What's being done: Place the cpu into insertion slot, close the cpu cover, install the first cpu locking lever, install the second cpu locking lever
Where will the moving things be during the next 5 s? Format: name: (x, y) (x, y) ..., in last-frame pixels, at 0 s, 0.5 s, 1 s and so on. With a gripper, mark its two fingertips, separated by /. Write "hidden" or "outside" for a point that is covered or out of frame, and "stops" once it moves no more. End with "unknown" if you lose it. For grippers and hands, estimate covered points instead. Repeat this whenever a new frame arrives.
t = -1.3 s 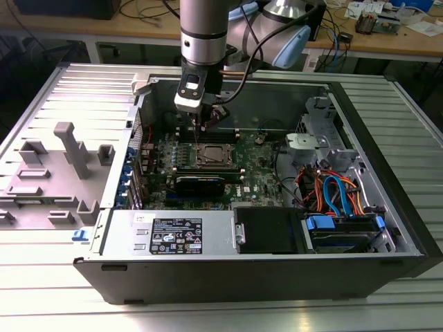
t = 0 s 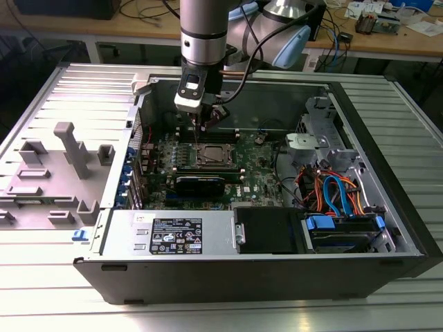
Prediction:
gripper: (201, 136)/(201, 135) (201, 136)/(200, 135) (195, 135)/(195, 135) (190, 135)/(190, 135) (188, 135)/(188, 135) (187, 131)/(187, 131) (186, 128)/(186, 128) stops

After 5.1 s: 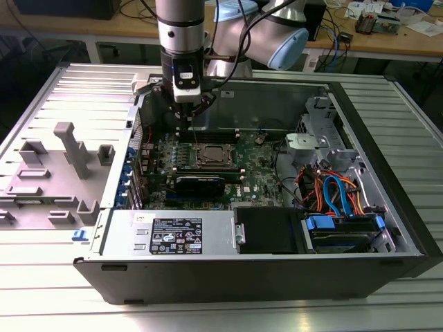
metal CPU locking lever: (195, 136) (195, 136) (195, 136) (195, 136) (196, 136) (200, 136) (204, 137) (208, 137) stops
gripper: (186, 127)/(186, 127) (186, 127)/(186, 127) (186, 126)/(185, 126) (185, 124)/(185, 124) (186, 124)/(185, 124) (190, 124)/(189, 124) (194, 124)/(194, 124) (195, 125)/(195, 125) (199, 127)/(198, 127) (202, 128)/(202, 128) (206, 130)/(205, 130)

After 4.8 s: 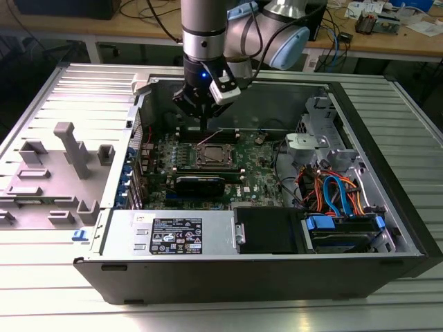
gripper: (204, 129)/(204, 129) (207, 130)/(207, 130) (210, 130)/(209, 130) (212, 130)/(212, 130) (213, 131)/(213, 131) (214, 133)/(214, 133) (217, 135)/(217, 135) (218, 136)/(218, 136) (219, 137)/(218, 137) stops

